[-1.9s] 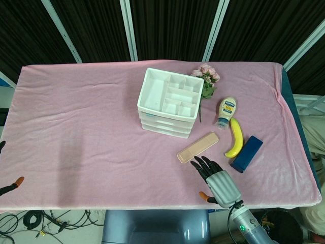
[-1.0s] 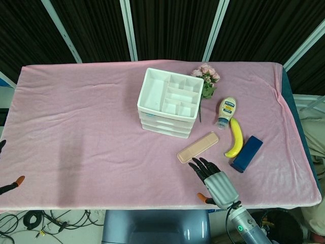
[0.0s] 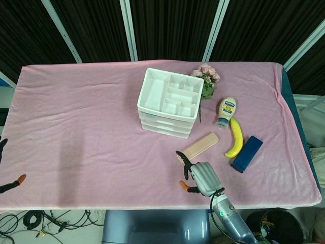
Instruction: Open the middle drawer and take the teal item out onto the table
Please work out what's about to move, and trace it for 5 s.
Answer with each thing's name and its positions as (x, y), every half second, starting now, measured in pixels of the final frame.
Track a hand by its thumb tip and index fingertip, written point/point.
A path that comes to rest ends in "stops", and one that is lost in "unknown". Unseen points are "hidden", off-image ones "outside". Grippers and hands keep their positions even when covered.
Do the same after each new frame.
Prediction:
right robot hand: (180, 181)/(176, 151) (160, 168)/(165, 141) (155, 155)/(162, 131) (153, 146)/(163, 124) (153, 141)/(163, 121) (151, 138)/(158, 121) (149, 136)/(154, 121) (149, 144)/(152, 129) (149, 147)/(151, 132) (154, 150)/(156, 134) (162, 149)/(161, 127)

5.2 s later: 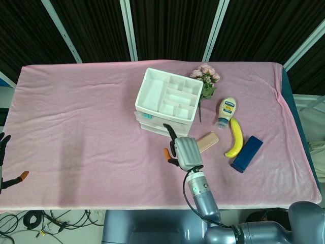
clear plastic drawer: (166, 111) (166, 111) (166, 112) (165, 115) (161, 123) (159, 131) stops
small teal patterned box: hidden hidden hidden (165, 118) (163, 125) (160, 132) stops
teal binder clip: (148, 114) (148, 114) (147, 115) (146, 119) (143, 127) (140, 135) (141, 135) (143, 137) stops
right robot hand: (165, 148)/(164, 124) (166, 143)/(165, 119) (168, 141)/(166, 122) (166, 142)/(165, 128) (164, 150)/(161, 137) (162, 159)/(159, 145) (160, 162)/(157, 141) (159, 158)/(153, 128) (163, 145)/(151, 117) (165, 143)/(151, 120) (165, 142)/(150, 122)

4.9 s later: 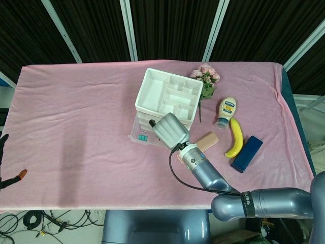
small teal patterned box: (162, 133) (162, 133) (163, 133) (164, 134) (164, 134) (160, 136) (181, 133) (221, 149) (228, 164) (225, 169) (225, 170)
right robot hand: (166, 142)/(150, 121) (165, 141)/(150, 125) (166, 141)/(152, 126) (166, 140)/(154, 128) (166, 140)/(154, 128) (164, 143)/(151, 129) (185, 141)/(176, 123) (223, 155)/(218, 139) (230, 170)/(225, 155) (230, 174)/(223, 156) (241, 174)/(232, 146)

